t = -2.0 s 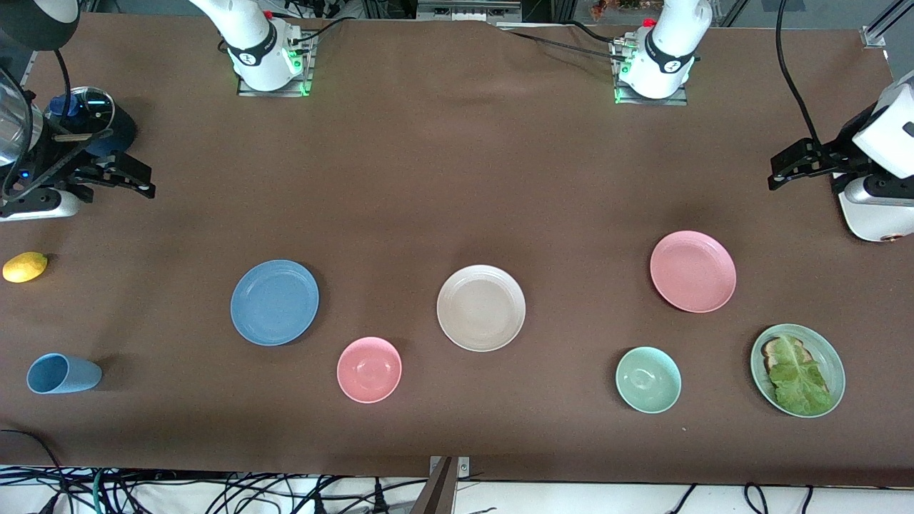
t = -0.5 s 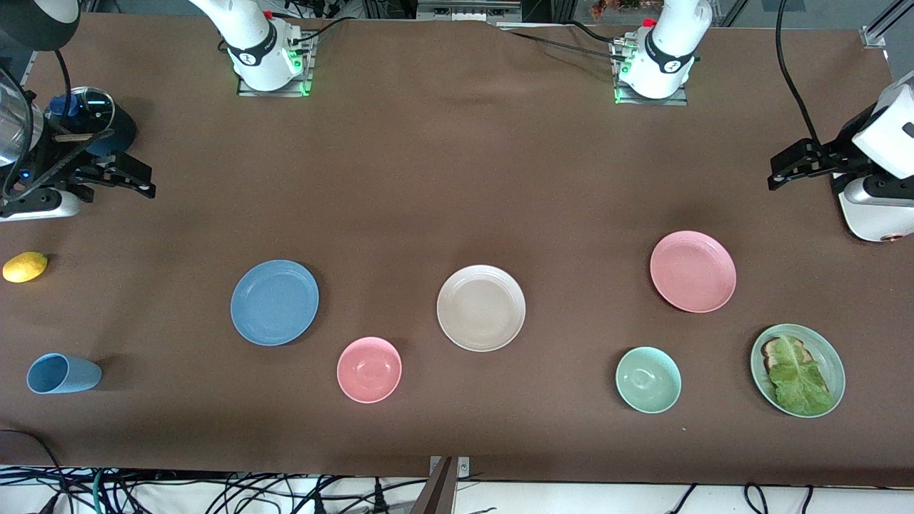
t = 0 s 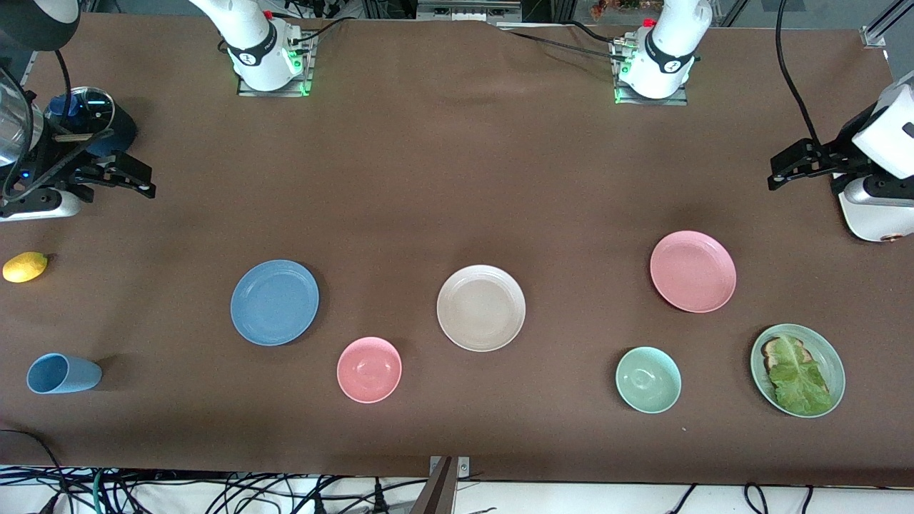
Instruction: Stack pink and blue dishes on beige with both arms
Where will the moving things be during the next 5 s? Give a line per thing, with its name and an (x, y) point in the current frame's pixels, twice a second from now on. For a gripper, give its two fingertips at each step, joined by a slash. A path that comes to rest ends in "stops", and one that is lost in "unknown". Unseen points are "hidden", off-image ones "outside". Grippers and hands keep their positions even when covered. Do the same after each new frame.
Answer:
robot's left gripper: (771, 184)/(830, 188) (771, 184)/(830, 188) (771, 184)/(830, 188) (771, 184)/(830, 188) (771, 184)/(830, 188) (771, 184)/(830, 188) (769, 191)/(826, 194) (770, 214)/(823, 214) (751, 239)/(797, 237) (740, 273)/(781, 269) (722, 276)/(760, 273)

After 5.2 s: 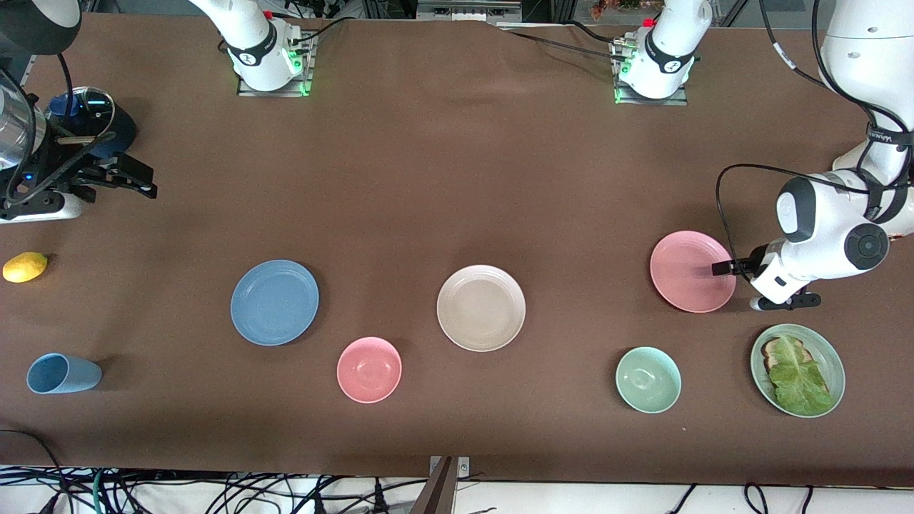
pink plate: (693, 271) (693, 271) (691, 271) (691, 265) (659, 260) (598, 263) (538, 273) (502, 289) (484, 300) stops
robot's left gripper: (715, 272)/(752, 269) (713, 265)/(747, 262) (722, 265)/(732, 264) (732, 261)/(733, 261) (712, 251)/(714, 251) (645, 248)/(647, 248) (576, 260)/(578, 259) (531, 276)/(533, 276) (522, 286)/(524, 285) (513, 289)/(530, 285) (523, 302)/(559, 291)

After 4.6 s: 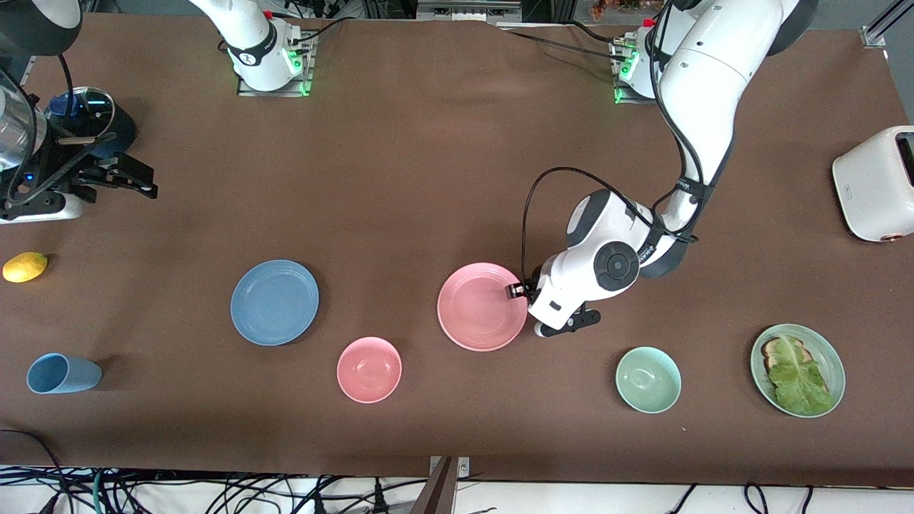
robot's left gripper: (511, 291)/(534, 285) (530, 303)/(566, 292) (580, 298)/(618, 291) (655, 291)/(695, 288) (714, 281)/(756, 280) (757, 260)/(806, 262) (760, 230)/(815, 235) (757, 200)/(814, 206) (763, 188)/(821, 194) (772, 183)/(830, 188) (773, 183)/(831, 188)
robot's right gripper: (97, 197)/(152, 193) (97, 197)/(152, 193) (97, 197)/(152, 193) (99, 197)/(154, 193) (100, 199)/(155, 195) (117, 213)/(169, 209) (158, 269)/(205, 266) (183, 296)/(226, 293) (200, 309)/(238, 306) (205, 308)/(239, 304) (212, 304)/(243, 301)

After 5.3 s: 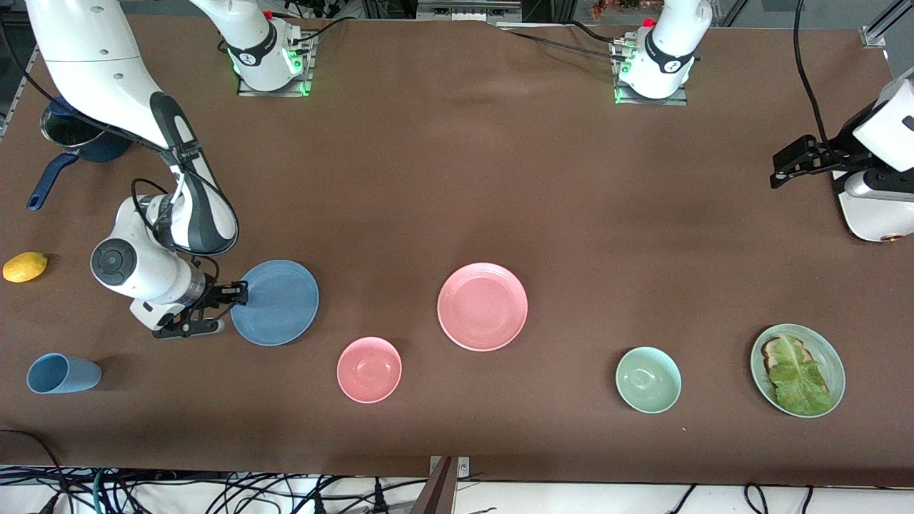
blue plate: (274, 303) (274, 303) (275, 302) (276, 302) (286, 300) (316, 296) (382, 285) (448, 285) (467, 292) (479, 298) (482, 303)
robot's right gripper: (216, 304)/(242, 301) (223, 302)/(239, 300) (229, 301)/(236, 300) (231, 302)/(233, 302) (228, 305)/(230, 305) (259, 303)/(261, 303) (334, 285)/(336, 284) (398, 281)/(400, 281) (424, 281)/(426, 281) (432, 288)/(434, 288) (436, 291)/(438, 292)

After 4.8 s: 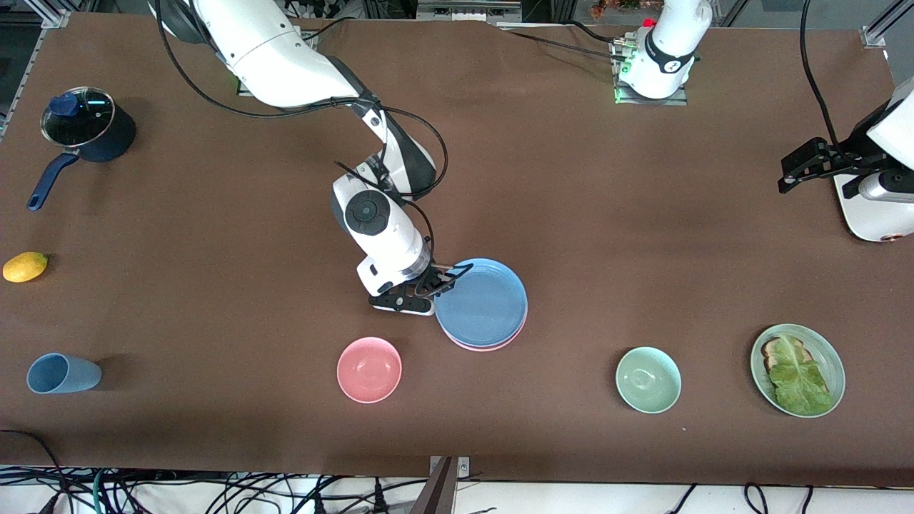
robot's right gripper: (434, 292)/(436, 292) (437, 292)/(439, 292) (423, 298)/(441, 300) (377, 300)/(416, 306) (291, 297)/(338, 299) (200, 252)/(252, 251) (121, 191)/(176, 184) (94, 177)/(151, 170) (88, 183)/(145, 177) (89, 192)/(145, 186) (76, 196)/(135, 191)

